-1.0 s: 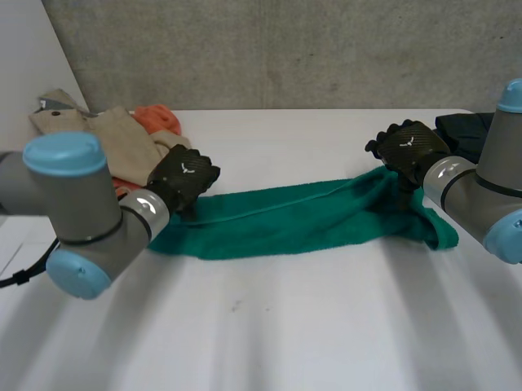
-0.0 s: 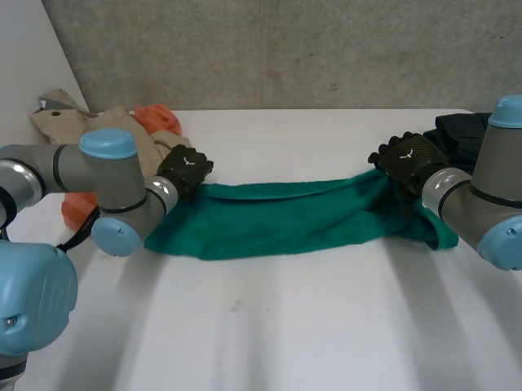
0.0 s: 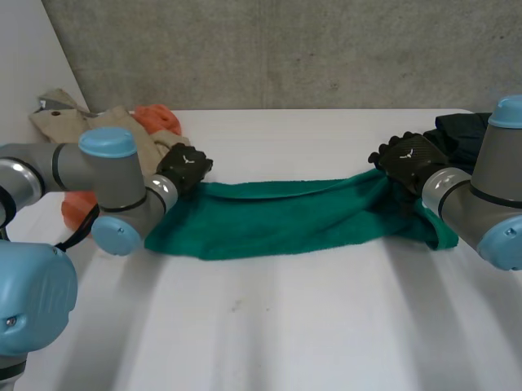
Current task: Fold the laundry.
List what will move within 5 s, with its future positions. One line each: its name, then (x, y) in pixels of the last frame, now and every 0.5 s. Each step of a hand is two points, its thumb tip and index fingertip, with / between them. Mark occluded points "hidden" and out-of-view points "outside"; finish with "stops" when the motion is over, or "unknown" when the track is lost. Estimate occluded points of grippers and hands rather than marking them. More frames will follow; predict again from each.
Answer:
green towel: (299, 215) (286, 189) (272, 157) (285, 139) (285, 204) (290, 209) (277, 210) (291, 190) (292, 112) (284, 165) (285, 191)
left robot hand: (192, 194)/(203, 181) (186, 128)/(200, 110) (169, 84)/(181, 63) (154, 62)/(163, 44) (163, 148)/(169, 135) (162, 173)/(168, 159) (148, 174)/(155, 160) (129, 186)/(136, 174) (125, 41)/(133, 27) (138, 150)/(144, 136) (138, 178)/(144, 165)
right robot hand: (405, 213)/(372, 163) (359, 202)/(333, 152) (360, 150)/(351, 139) (395, 107)/(385, 92) (359, 244)/(343, 220) (353, 193)/(321, 153) (347, 195)/(334, 180) (437, 210)/(418, 193) (436, 87)/(422, 69) (411, 186)/(397, 167) (402, 239)/(390, 196)

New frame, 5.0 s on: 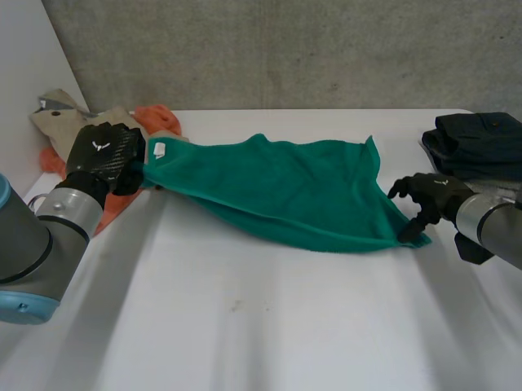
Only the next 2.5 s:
green towel: (285, 191) (281, 187) (300, 257) (301, 126) (290, 135) (303, 247)
left robot hand: (138, 178)/(144, 165) (135, 178)/(141, 165) (112, 310)/(123, 295) (128, 47)/(135, 33) (149, 143)/(156, 129) (117, 307)/(129, 292)
right robot hand: (402, 239)/(390, 196) (396, 228)/(390, 213) (504, 295)/(481, 277) (484, 72)/(475, 51) (436, 143)/(427, 127) (507, 295)/(486, 279)

